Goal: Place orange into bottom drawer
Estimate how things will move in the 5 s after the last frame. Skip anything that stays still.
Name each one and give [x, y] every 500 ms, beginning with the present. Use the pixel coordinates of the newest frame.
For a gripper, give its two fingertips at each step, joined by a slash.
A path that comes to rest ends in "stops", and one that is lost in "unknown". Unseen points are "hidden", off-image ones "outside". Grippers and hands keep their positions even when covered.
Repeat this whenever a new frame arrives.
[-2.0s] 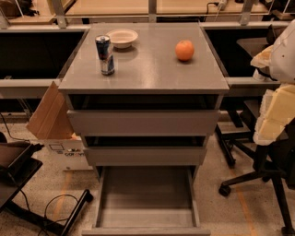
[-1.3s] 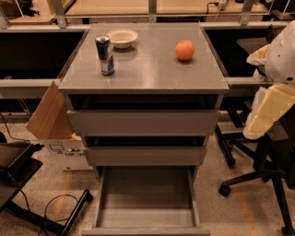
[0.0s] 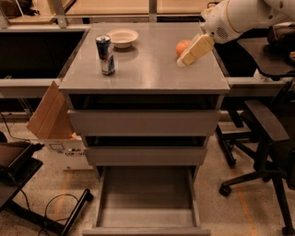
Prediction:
robot gripper: [181, 64]/[181, 61] [179, 62]/[179, 59] [173, 62]/[172, 59] [167, 63]/[166, 60] [166, 62]/[166, 59] [165, 60]/[165, 57] [164, 56]/[165, 53] [170, 56]/[173, 50] [172, 56]/[176, 49] stops

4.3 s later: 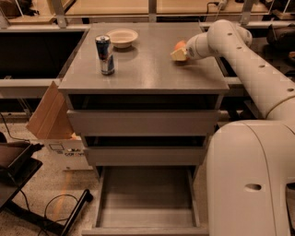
orange: [183, 51] [183, 51] [183, 51] [184, 47] [194, 31] [202, 41] [221, 86] [223, 101] [218, 118] [205, 147] [191, 177]
robot gripper: [172, 56]/[177, 49] [172, 56]/[176, 49] [172, 56]/[176, 49] [173, 53]/[177, 45] [180, 41]/[185, 31] [188, 51]/[193, 41] [208, 94]/[212, 84] [210, 108]/[214, 99] [206, 124]/[210, 115] [194, 154]/[197, 146] [182, 184]/[183, 177]

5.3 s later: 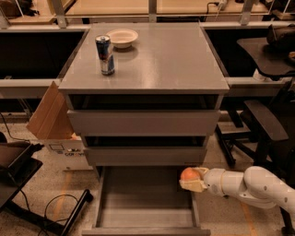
orange: [190, 177] [172, 177] [157, 181] [147, 186] [143, 189] [141, 190] [139, 191] [138, 192] [137, 193] [133, 197] [123, 202]
robot gripper: [181, 184]/[183, 176] [164, 184]/[166, 177] [150, 186]/[152, 180] [139, 191]/[141, 185] [136, 193]/[138, 188] [134, 194]/[136, 188] [133, 195]/[135, 190] [132, 196]/[134, 190] [130, 197]/[133, 190] [127, 199]/[131, 191] [127, 202]/[130, 194]

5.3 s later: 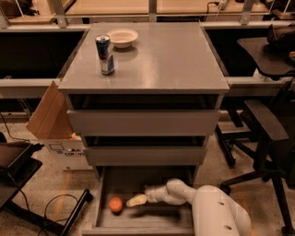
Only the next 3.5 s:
robot gripper: [128, 204]/[131, 196] [130, 207]/[133, 199] [132, 210]/[134, 203] [133, 212]/[136, 205] [136, 218]/[138, 210] [140, 225]/[141, 218] [143, 230]/[144, 223] [148, 234]/[149, 231]

